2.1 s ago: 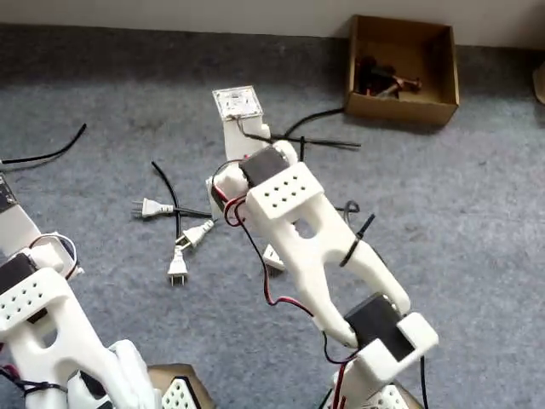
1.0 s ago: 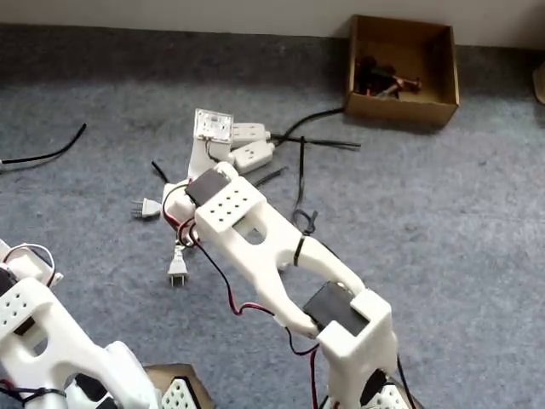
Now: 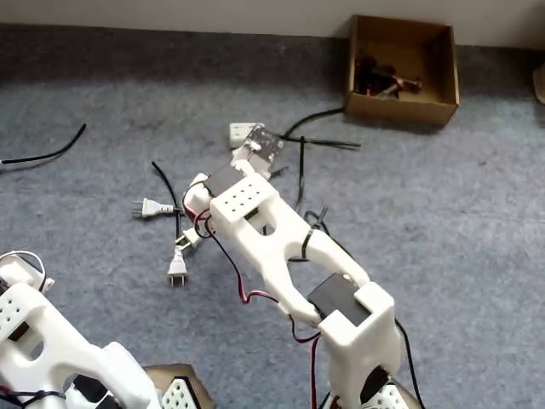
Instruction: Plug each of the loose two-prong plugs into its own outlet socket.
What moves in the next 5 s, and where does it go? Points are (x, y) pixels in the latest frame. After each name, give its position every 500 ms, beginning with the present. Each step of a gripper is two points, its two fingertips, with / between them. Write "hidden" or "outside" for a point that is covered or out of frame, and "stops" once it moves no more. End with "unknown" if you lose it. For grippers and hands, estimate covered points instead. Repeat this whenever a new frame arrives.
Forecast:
white two-prong plug with black cord: (197, 233) (197, 233) (197, 233) (197, 233) (197, 235) (199, 239) (204, 245) (209, 251) (219, 259) (236, 270) (249, 280)
right gripper: (209, 220)/(224, 230) (202, 220)/(217, 231) (200, 221)/(215, 233) (200, 222)/(215, 233) (201, 225)/(215, 235) (204, 229)/(215, 237) (209, 233)/(219, 240) (213, 238)/(222, 243) (220, 246)/(229, 247) (231, 257)/(239, 255) (240, 267)/(248, 262)

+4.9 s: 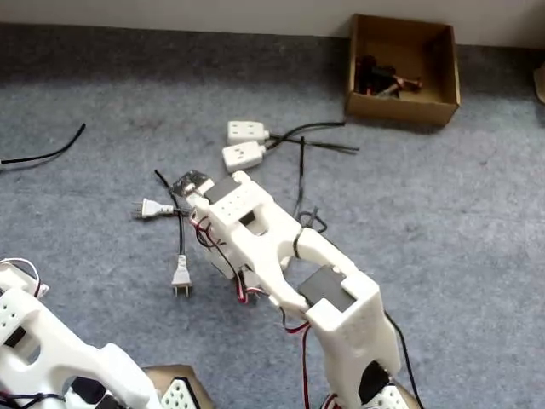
white two-prong plug with black cord: (249, 279) (250, 281) (253, 280) (255, 279) (254, 279) (254, 279) (254, 279) (254, 279) (258, 267) (261, 255) (263, 239)
right gripper: (239, 267)/(248, 262) (240, 268)/(249, 263) (244, 266)/(253, 262) (245, 265)/(255, 261) (245, 265)/(255, 261) (245, 265)/(255, 261) (245, 265)/(255, 261) (245, 265)/(254, 261) (246, 255)/(255, 250) (248, 243)/(257, 238) (249, 228)/(257, 222)

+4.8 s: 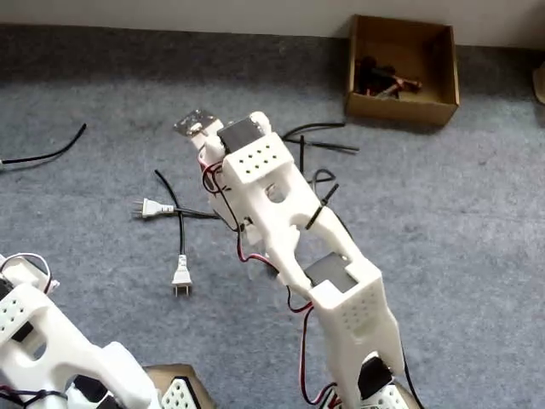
white two-prong plug with black cord: (263, 248) (262, 230) hidden (309, 222) (309, 213) (306, 208) (299, 199) (283, 186) (261, 182) (236, 190) (222, 193)
left gripper: outside outside (23, 260)/(28, 258) (58, 242)/(63, 240) (110, 232)/(115, 232) (144, 224)/(149, 225) (165, 218)/(170, 219) (187, 213)/(192, 215) (196, 210)/(201, 212) stops
right gripper: (250, 237)/(258, 231) (252, 220)/(260, 214) (274, 219)/(283, 213) (302, 215)/(312, 210) (302, 204)/(312, 200) (299, 199)/(309, 195) (293, 191)/(303, 188) (279, 176)/(291, 173) (259, 170)/(272, 168) (234, 177)/(247, 172) (219, 179)/(232, 174)

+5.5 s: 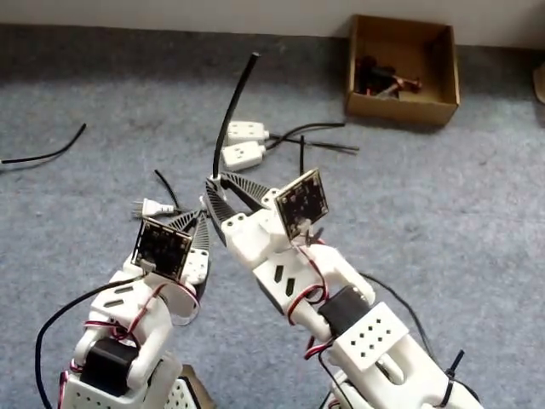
white two-prong plug with black cord: (212, 193) (219, 189) (222, 186) (221, 187) (215, 191) (210, 190) (205, 186) stops
left gripper: (198, 210)/(204, 212) (204, 213)/(209, 215) (201, 206)/(206, 208) (215, 218)/(221, 221) (218, 215)/(228, 219) (205, 203)/(216, 206) (198, 197)/(208, 199) (191, 191)/(200, 193) (185, 186)/(193, 187) (179, 180)/(186, 181) (170, 176)/(175, 176)
right gripper: (208, 179)/(221, 173) (205, 179)/(218, 172) (213, 173)/(226, 168) (211, 174)/(224, 169) (204, 179)/(218, 173) (203, 179)/(218, 173) (203, 180)/(216, 174) (203, 182)/(215, 175) (204, 187)/(215, 179) (205, 191)/(216, 183) (207, 194)/(219, 186)

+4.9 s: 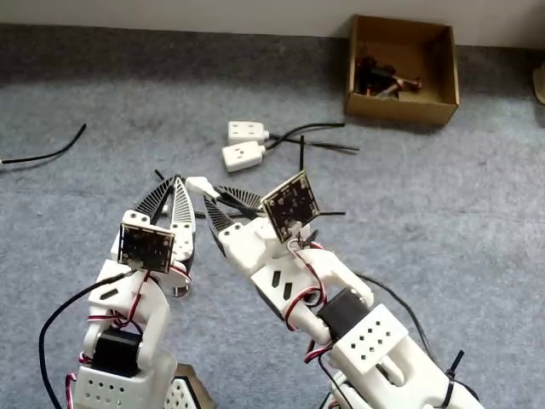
white two-prong plug with black cord: (200, 186) (212, 181) (267, 180) (296, 187) (307, 201) hidden hidden hidden hidden hidden hidden
left gripper: (175, 176)/(180, 176) (153, 173)/(158, 173) (126, 175)/(131, 175) (107, 180)/(112, 180) (78, 188)/(83, 187) (36, 208)/(42, 207) (30, 218)/(35, 216) (35, 221)/(40, 220) stops
right gripper: (205, 195)/(216, 187) (216, 190)/(228, 181) (268, 186)/(280, 181) (298, 192)/(309, 187) (308, 204)/(318, 200) (299, 214)/(309, 211) (292, 226)/(302, 223) (290, 223)/(300, 220) (290, 224)/(300, 220) (290, 226)/(300, 223) (290, 228)/(301, 226)

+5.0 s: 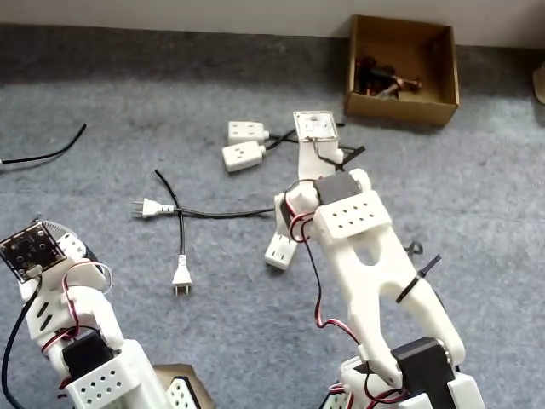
right gripper: (290, 228)/(301, 226) (290, 229)/(301, 227) (290, 232)/(301, 229) (287, 236)/(297, 233) (283, 239)/(293, 236) (280, 242)/(290, 238) (279, 242)/(289, 237) (277, 240)/(287, 236) stops

